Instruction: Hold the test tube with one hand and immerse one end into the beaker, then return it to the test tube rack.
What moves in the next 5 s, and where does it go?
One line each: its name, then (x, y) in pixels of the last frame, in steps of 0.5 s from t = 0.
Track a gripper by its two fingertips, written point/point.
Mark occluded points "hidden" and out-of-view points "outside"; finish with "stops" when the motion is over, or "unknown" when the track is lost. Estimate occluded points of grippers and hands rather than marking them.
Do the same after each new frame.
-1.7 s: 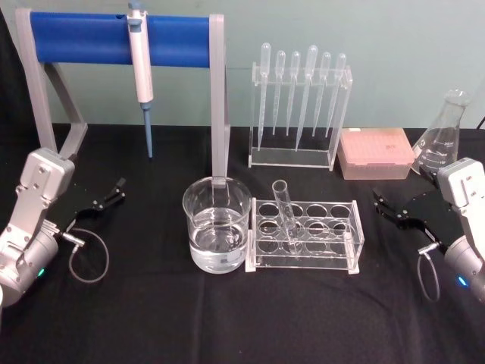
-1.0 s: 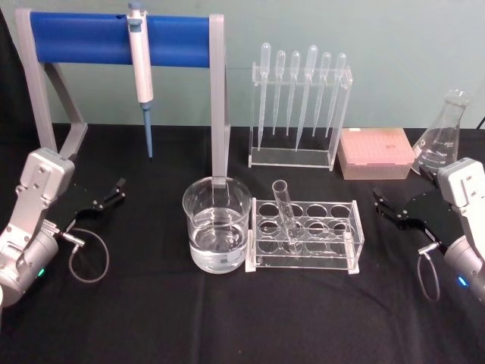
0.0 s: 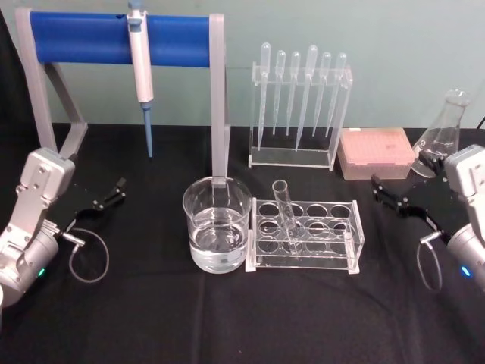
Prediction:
clear glass test tube: (286, 218) (286, 218) (286, 218) (286, 218) (286, 218) (286, 217) (286, 216) (286, 215) (289, 206) (294, 184) (297, 159)
robot's right gripper: (376, 182)/(420, 158) (350, 189)/(388, 155) (307, 222)/(329, 181) (293, 234)/(310, 193) (279, 230)/(293, 189) (273, 227)/(287, 185) (275, 221)/(285, 190) (279, 211)/(283, 199) (280, 210)/(283, 200) (292, 177)/(296, 167) (293, 151)/(298, 142)

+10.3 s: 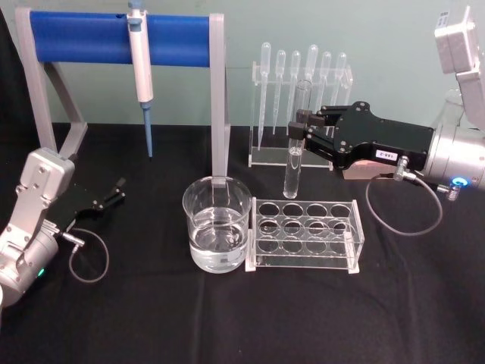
clear glass test tube: (297, 139) (297, 139) (297, 139) (297, 139) (293, 134) (269, 117) (239, 131) (226, 156) (224, 181) (222, 195) (222, 199)
robot's right gripper: (293, 133)/(298, 123) (293, 133)/(298, 123) (293, 133)/(298, 123) (293, 133)/(298, 123) (293, 133)/(298, 123) (261, 104)/(266, 94) (228, 116)/(232, 107) (223, 149)/(227, 140) (219, 178)/(222, 169) (218, 192)/(222, 183) (217, 199)/(221, 190)

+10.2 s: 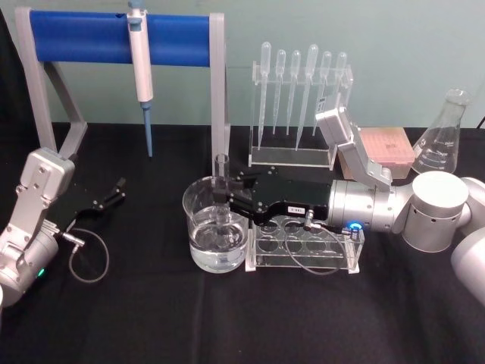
clear glass test tube: (222, 201) (222, 201) (222, 201) (222, 201) (222, 201) (222, 201) (222, 188) (221, 154) (255, 158) (289, 175) (307, 183)
robot's right gripper: (218, 198)/(222, 188) (218, 198)/(222, 188) (218, 198)/(222, 188) (218, 198)/(222, 188) (218, 198)/(222, 188) (218, 198)/(222, 188) (217, 191)/(221, 181) (216, 151)/(220, 140) (249, 134)/(254, 122) (289, 175)/(295, 164) (305, 179)/(312, 168)

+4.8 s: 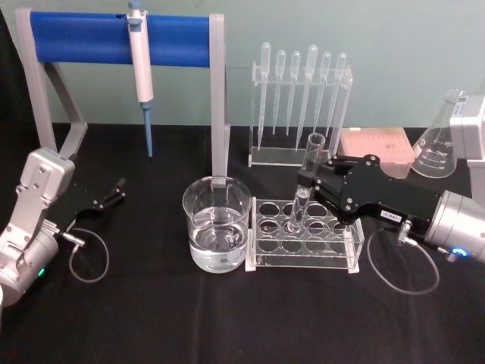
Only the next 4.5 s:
clear glass test tube: (305, 183) (309, 184) (307, 197) (303, 207) (300, 213) (297, 218) stops
robot's right gripper: (302, 180)/(308, 169) (306, 180)/(312, 170) (303, 192)/(309, 183) (300, 203)/(306, 194) (298, 205)/(305, 193) (293, 193)/(315, 162) (331, 150)/(372, 115) (362, 171)/(409, 154) (357, 179)/(402, 164) (357, 180)/(402, 165)

